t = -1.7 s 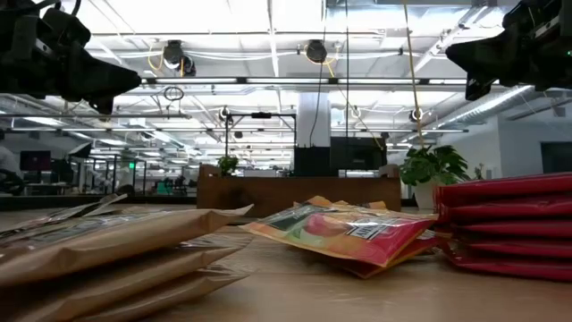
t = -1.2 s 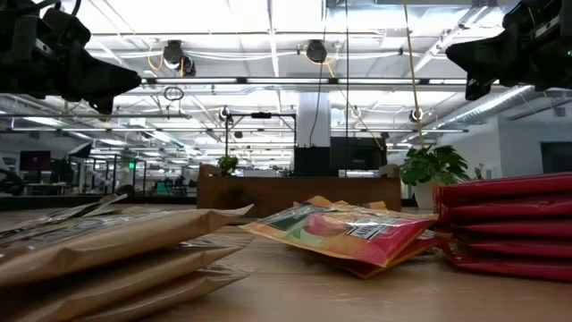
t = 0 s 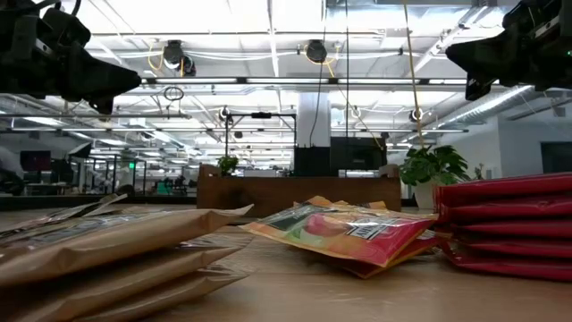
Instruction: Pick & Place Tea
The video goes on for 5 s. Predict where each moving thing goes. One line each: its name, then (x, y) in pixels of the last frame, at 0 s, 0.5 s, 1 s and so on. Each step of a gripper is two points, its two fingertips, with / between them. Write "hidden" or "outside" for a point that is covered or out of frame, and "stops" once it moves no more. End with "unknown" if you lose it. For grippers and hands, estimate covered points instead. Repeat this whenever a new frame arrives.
left gripper: (140, 79)/(139, 83) (140, 79)/(139, 83) (140, 79)/(139, 83) (140, 79)/(139, 83) (140, 79)/(139, 83) (140, 79)/(139, 83) (140, 79)/(139, 83) (140, 78)/(139, 83) (140, 76)/(139, 81) (144, 69)/(142, 74) (160, 43)/(158, 49)
right gripper: (446, 52)/(470, 98) (446, 52)/(470, 98) (446, 52)/(470, 98) (446, 52)/(470, 98) (446, 52)/(470, 98) (446, 52)/(470, 98) (446, 52)/(470, 98) (446, 52)/(470, 98) (446, 52)/(470, 98) (446, 48)/(469, 94) (444, 30)/(462, 77)

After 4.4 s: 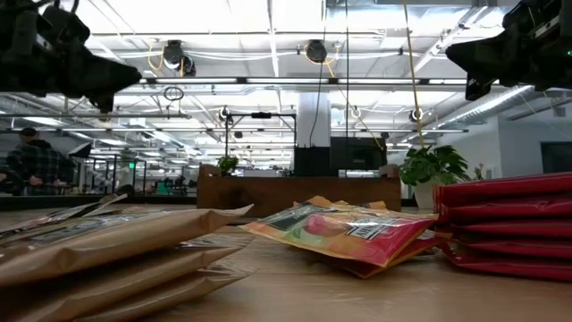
orange mango tea bag: (342, 232) (342, 232) (342, 232) (342, 232) (342, 232) (342, 232) (342, 232) (342, 232) (342, 232) (339, 237) (335, 245)
left gripper: (140, 74)/(139, 80) (157, 48)/(155, 54) (174, 22)/(172, 28) (208, 2)/(206, 9) (305, 14)/(303, 22) (363, 49)/(360, 58) (428, 106)/(424, 115) (436, 133)/(432, 142) (445, 161)/(439, 170) (447, 187)/(441, 195) (443, 199)/(437, 207)
right gripper: (446, 52)/(470, 98) (445, 34)/(463, 80) (443, 16)/(456, 63) (450, 16)/(452, 52) (492, 94)/(468, 80) (547, 175)/(505, 146) (536, 201)/(506, 172) (537, 208)/(510, 183) (538, 215)/(513, 194) (539, 221)/(517, 203) (539, 223)/(519, 207)

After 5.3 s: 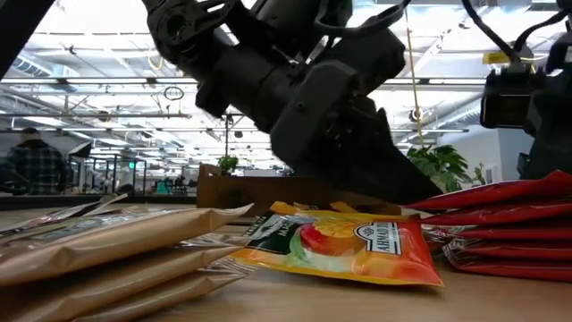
red strawberry tea bag: hidden hidden hidden hidden hidden hidden (407, 107) (398, 121) (384, 145) (370, 169) (366, 178)
wooden tea box: (299, 197) (299, 197) (299, 197) (299, 197) (299, 197) (299, 197) (299, 197) (301, 197) (305, 197) (309, 197) (310, 197)
left gripper: (445, 198)/(439, 206) (447, 198)/(441, 206) (449, 198)/(442, 206) (444, 202)/(437, 208) (445, 201)/(438, 208) (406, 173)/(400, 181) (309, 104)/(304, 111) (267, 78)/(263, 85) (261, 80)/(258, 87) (255, 83)/(252, 90) (252, 86)/(249, 93)
right gripper: (539, 222)/(520, 206) (531, 221)/(516, 208) (523, 220)/(512, 210) (517, 219)/(509, 211) (513, 216)/(507, 211) (490, 184)/(488, 181) (442, 113)/(443, 110) (413, 101)/(414, 97) (397, 127)/(396, 123) (380, 153)/(377, 149) (371, 150)/(367, 146)

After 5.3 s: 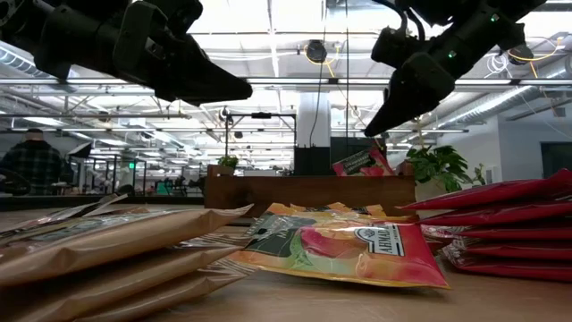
red strawberry tea bag: (367, 177) (367, 177) (367, 177) (367, 180) (367, 181) (365, 175) (360, 165) (364, 169) (368, 173) stops
left gripper: (251, 89)/(248, 96) (249, 102)/(246, 109) (246, 116)/(243, 123) (246, 119)/(242, 125) (246, 119)/(242, 125) (246, 119)/(242, 125) (246, 119)/(242, 125) (247, 118)/(243, 124) (247, 116)/(244, 123) (248, 116)/(244, 123) (244, 124)/(240, 130)
right gripper: (368, 136)/(365, 132) (364, 143)/(360, 139) (359, 150)/(356, 146) (372, 158)/(368, 154) (373, 159)/(369, 157) (368, 152)/(364, 149) (362, 139)/(358, 136) (374, 145)/(370, 141) (386, 152)/(381, 147) (384, 151)/(379, 145) (365, 130)/(360, 126)

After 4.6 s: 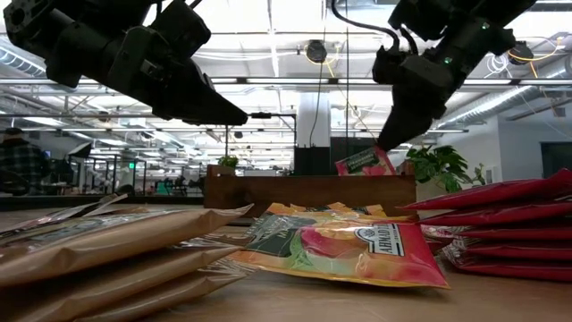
red strawberry tea bag: (369, 177) (369, 176) (369, 176) (369, 176) (369, 176) (367, 176) (361, 163) (358, 151) (370, 162) (373, 173) (372, 178)
left gripper: (248, 116)/(244, 123) (243, 126)/(240, 132) (240, 132)/(236, 138) (236, 138)/(233, 144) stops
right gripper: (383, 150)/(378, 145) (360, 125)/(356, 121) (361, 137)/(356, 132) (362, 149)/(357, 143) (363, 159)/(358, 153) (361, 166)/(358, 160) (356, 154)/(353, 151) (357, 139)/(353, 135) (371, 148)/(366, 145) (368, 149)/(364, 144) (354, 99)/(349, 95)

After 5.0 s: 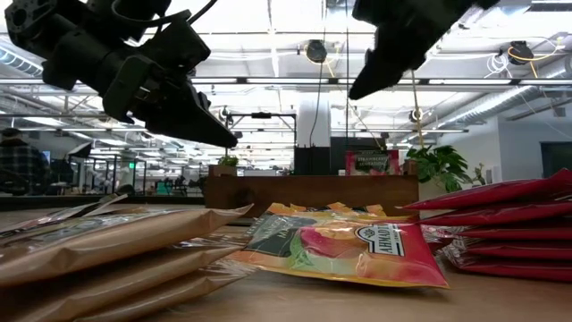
red strawberry tea bag: (372, 178) (372, 178) (372, 179) (367, 180) (362, 181) stops
orange mango tea bag: (336, 219) (336, 219) (336, 219) (336, 219) (336, 219) (336, 219) (336, 219) (341, 221) (350, 220) (360, 218) (362, 197)
left gripper: (237, 140)/(233, 146) (241, 135)/(238, 141) (240, 137)/(236, 143) (234, 118)/(229, 107) (228, 99)/(221, 72) (246, 81)/(206, 109) (313, 161)/(287, 172) (347, 253)/(330, 259) (349, 255)/(332, 261) stops
right gripper: (354, 99)/(349, 95) (372, 144)/(368, 138) (375, 190)/(371, 184) (365, 178)/(363, 171) (354, 166)/(355, 157) (371, 160)/(370, 138) (404, 190)/(391, 160) (397, 214)/(386, 185) (383, 209)/(372, 195) (370, 205)/(365, 198) (352, 165)/(349, 160)

